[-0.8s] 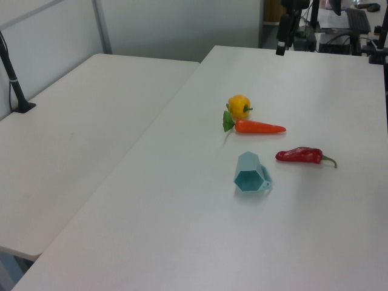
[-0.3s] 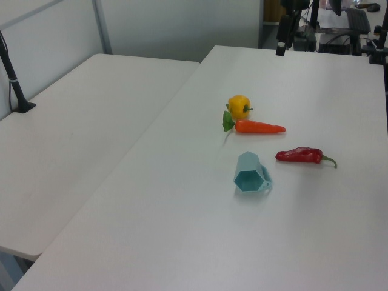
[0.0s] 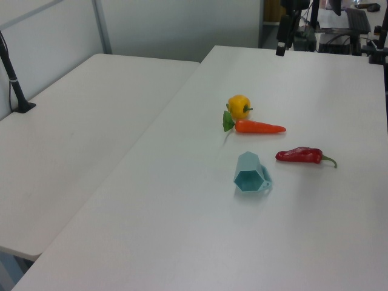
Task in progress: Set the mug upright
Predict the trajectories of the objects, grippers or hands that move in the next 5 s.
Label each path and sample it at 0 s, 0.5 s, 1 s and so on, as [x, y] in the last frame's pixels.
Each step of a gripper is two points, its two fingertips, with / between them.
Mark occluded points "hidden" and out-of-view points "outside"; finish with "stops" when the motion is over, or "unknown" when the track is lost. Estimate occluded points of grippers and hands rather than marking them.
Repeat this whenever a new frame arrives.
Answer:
light blue hexagonal mug: [251, 173] [251, 173] [251, 173] [251, 173] [251, 173] [251, 173] [251, 173] [251, 173] [251, 171] [252, 167] [257, 159]
black robot gripper: [280, 55]/[287, 49] [280, 55]/[287, 49] [280, 57]/[287, 50] [279, 61]/[287, 51] [276, 92]/[285, 74] [271, 138]/[277, 115] [261, 173]/[264, 152] [252, 188]/[255, 169] [249, 183]/[252, 169] [251, 173]/[252, 165] [254, 163]/[255, 156]

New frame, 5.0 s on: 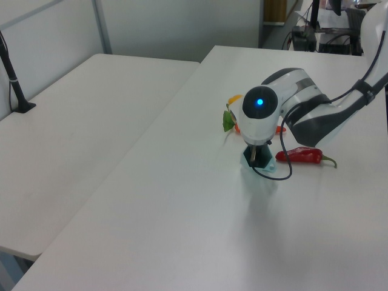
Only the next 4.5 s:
light blue hexagonal mug: [257, 159] [262, 140] [273, 116] [287, 101] [293, 98] [291, 103] stops
black robot gripper: [254, 164]/[255, 156] [258, 141]/[259, 135] [269, 108]/[270, 104] [283, 91]/[284, 87] [289, 88]/[290, 85] [287, 94]/[289, 90] [284, 95]/[287, 87] [280, 63]/[286, 55] [286, 40]/[298, 31] [294, 36]/[306, 27]

